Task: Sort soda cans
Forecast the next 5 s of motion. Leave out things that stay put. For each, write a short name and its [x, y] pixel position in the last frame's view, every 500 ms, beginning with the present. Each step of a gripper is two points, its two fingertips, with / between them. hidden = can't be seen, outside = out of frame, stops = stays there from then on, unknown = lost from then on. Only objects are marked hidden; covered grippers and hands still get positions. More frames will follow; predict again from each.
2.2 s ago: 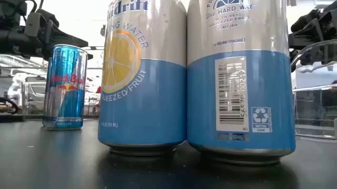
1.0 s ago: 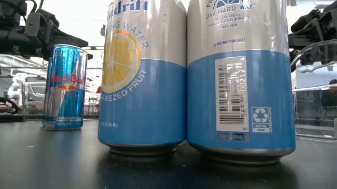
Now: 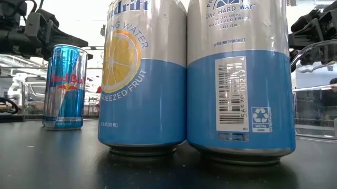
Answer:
left gripper: [88, 44]/[93, 57] [88, 44]/[93, 57] [88, 44]/[93, 57] [89, 42]/[93, 57] [90, 37]/[93, 58] [89, 36]/[91, 59] [86, 41]/[83, 56] [93, 32]/[85, 45] [113, 26]/[99, 42] [130, 34]/[114, 44] [118, 39]/[115, 45]

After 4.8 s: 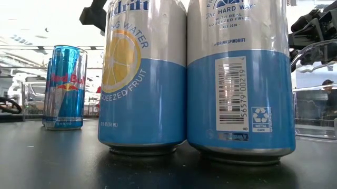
blue and silver Red Bull can: [66, 87] [66, 87] [66, 87] [67, 87] [69, 87] [78, 69] [64, 56] [41, 49] [25, 60] [30, 58] [37, 62]
left gripper: [132, 33]/[118, 42] [96, 50]/[112, 50] [63, 53]/[72, 61] [66, 57]/[73, 62] [68, 61]/[74, 64] [81, 41]/[77, 47] [76, 18]/[66, 28] [51, 1]/[45, 12] [32, 5]/[34, 20] [36, 0]/[39, 13] [43, 0]/[45, 14]

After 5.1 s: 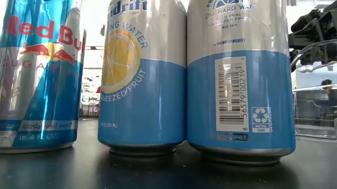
left gripper: [45, 0]/[46, 15] outside [68, 13]/[90, 29] [67, 19]/[98, 33] [65, 26]/[107, 36] [58, 30]/[96, 34] [50, 49]/[85, 54] [47, 60]/[77, 63] [53, 62]/[77, 64] [59, 63]/[76, 65] [69, 61]/[79, 63]

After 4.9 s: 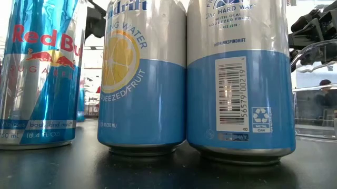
blue and silver Red Bull can: [70, 88] [92, 72] [114, 56] hidden hidden [117, 59] [113, 66] [109, 74] [106, 76] stops
left gripper: [63, 64]/[75, 66] [91, 46]/[93, 51] [118, 29]/[110, 36] [129, 21]/[113, 29] [138, 13]/[115, 22] [130, 18]/[107, 26] [127, 25]/[103, 34] [123, 33]/[99, 41] [120, 35]/[95, 43] stops

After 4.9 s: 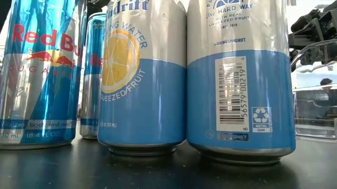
blue and silver Red Bull can: [105, 77] [111, 77] [104, 78] [108, 77] [109, 77] [111, 77] stops
left gripper: [121, 36]/[95, 44] [125, 38]/[100, 46] [120, 39]/[95, 47] [123, 39]/[98, 46] [124, 38]/[99, 46] [126, 39]/[101, 47] [128, 39]/[101, 47] [134, 42]/[98, 51] [140, 47]/[95, 56] [147, 51]/[93, 61] [151, 26]/[104, 34]

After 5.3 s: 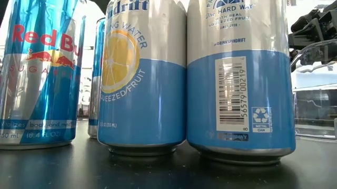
left gripper: [154, 11]/[111, 18] outside outside outside outside outside outside [161, 32]/[124, 34] [158, 50]/[118, 53] [155, 68]/[113, 71] [155, 71]/[113, 74]
right gripper: [270, 43]/[266, 58] [270, 43]/[266, 58] [270, 43]/[266, 58] [270, 43]/[266, 58] [269, 40]/[266, 57] [269, 25]/[266, 53] [252, 16]/[257, 45] [232, 24]/[242, 45] [233, 47]/[245, 63] [234, 71]/[247, 81] [245, 84]/[255, 92]

